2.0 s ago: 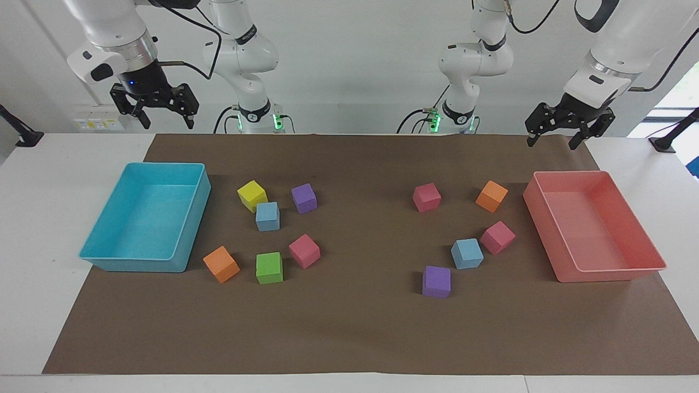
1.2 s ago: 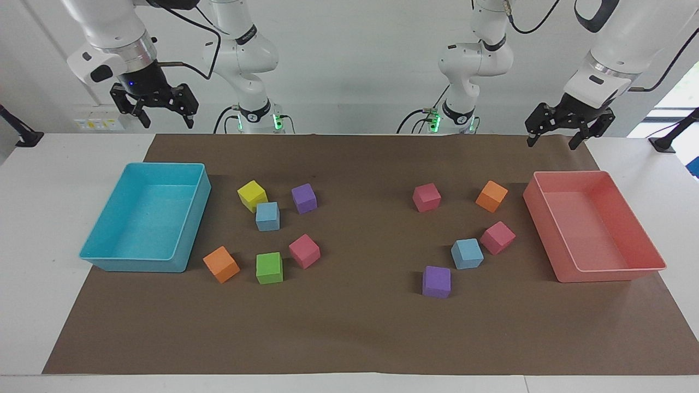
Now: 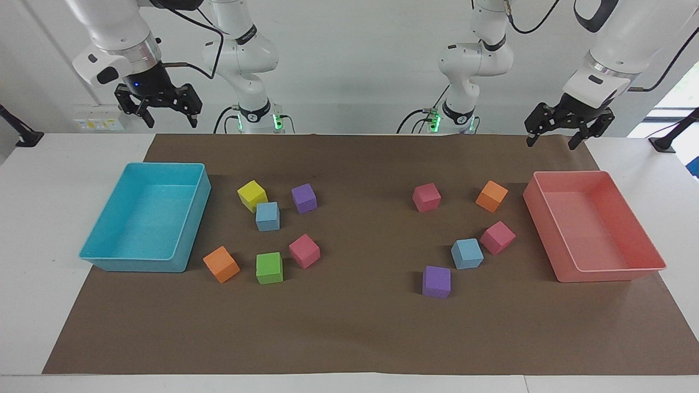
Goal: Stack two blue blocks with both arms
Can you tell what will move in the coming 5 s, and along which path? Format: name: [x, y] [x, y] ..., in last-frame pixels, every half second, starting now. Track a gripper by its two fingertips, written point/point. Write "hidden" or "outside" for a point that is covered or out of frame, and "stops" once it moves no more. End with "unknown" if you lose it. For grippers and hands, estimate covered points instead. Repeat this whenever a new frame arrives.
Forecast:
blue block: [268, 216] [268, 216] [268, 216] [268, 216] [268, 216] [268, 216] [268, 216] [268, 216] [269, 217] [271, 208] [290, 199]
robot's right gripper: [152, 125]/[193, 125] [163, 138]/[203, 138] [210, 174]/[246, 173] [242, 205]/[275, 204] [255, 216]/[284, 216] [254, 216]/[283, 217] [255, 218]/[283, 218] [256, 219]/[283, 220] [263, 221]/[280, 223] [260, 209]/[278, 210] [281, 201]/[299, 200]

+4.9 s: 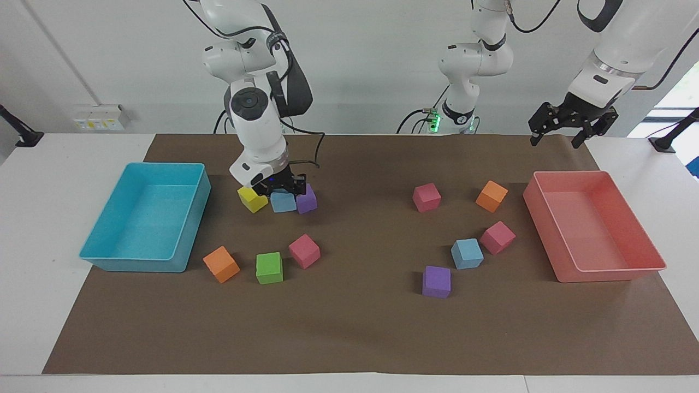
blue block: [283, 199] [334, 204] [362, 215] [372, 220] stops
robot's left gripper: [539, 141]/[578, 142] [540, 140]/[579, 142] [540, 140]/[579, 142] [541, 140]/[580, 142] [543, 142]/[583, 143] [543, 143]/[583, 145] [539, 157]/[579, 159] [520, 202]/[558, 202] [483, 239]/[517, 237] [470, 250]/[502, 248] [461, 257]/[492, 256]
robot's right gripper: [275, 201]/[294, 201] [324, 207]/[342, 207] [352, 219]/[369, 219] [364, 224]/[382, 223] [364, 228]/[381, 228] [356, 228]/[385, 227] [347, 223]/[378, 223] [326, 205]/[360, 207] [308, 207]/[340, 202] [320, 212]/[347, 207] [332, 216]/[346, 212]

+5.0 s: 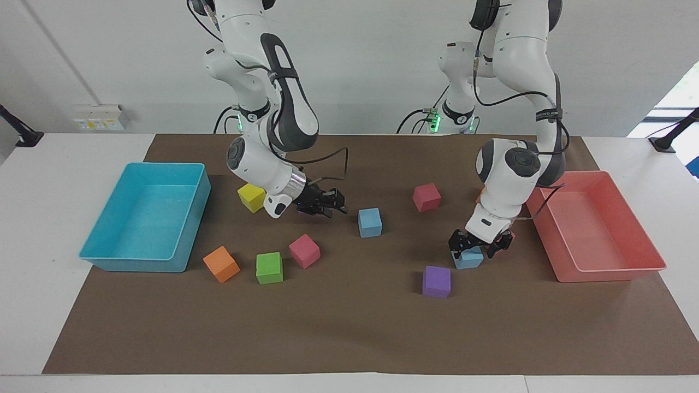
blue block: [466, 253] [466, 253] [466, 254] [466, 254] [440, 238] [400, 224] [382, 215] [374, 212] stops
robot's left gripper: [461, 258]/[492, 256] [457, 259]/[487, 258] [457, 261]/[479, 258] [459, 261]/[476, 258] [434, 244]/[453, 243] [393, 230]/[412, 230] [373, 220]/[391, 219] [365, 217]/[384, 216] stops
robot's right gripper: [332, 216]/[346, 212] [346, 218]/[346, 218] stops

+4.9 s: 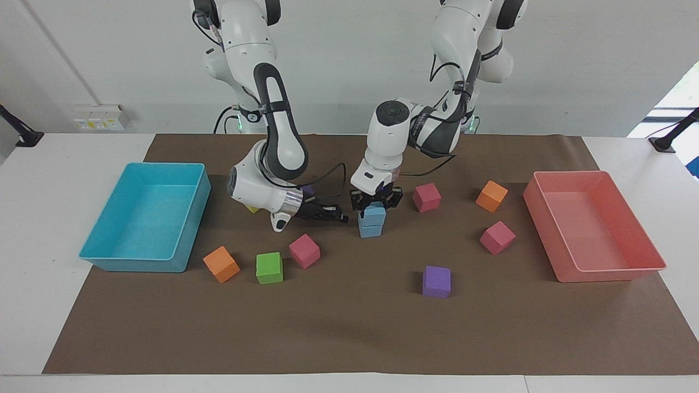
robot's left gripper: [363, 217]/[382, 216] [363, 218]/[381, 216] [359, 217]/[386, 214] [358, 216]/[388, 214] [357, 216]/[387, 213] [372, 202]/[404, 201] [446, 185]/[481, 186] [510, 168]/[549, 171] [544, 147]/[584, 149] stops
robot's right gripper: [347, 221]/[347, 221] [347, 221]/[347, 221] [347, 221]/[347, 221] [347, 221]/[347, 221] [346, 221]/[346, 221] [339, 222]/[339, 222] [318, 220]/[319, 220] [283, 224]/[290, 223] [226, 218]/[259, 213] [193, 203]/[230, 200] [170, 158]/[208, 159]

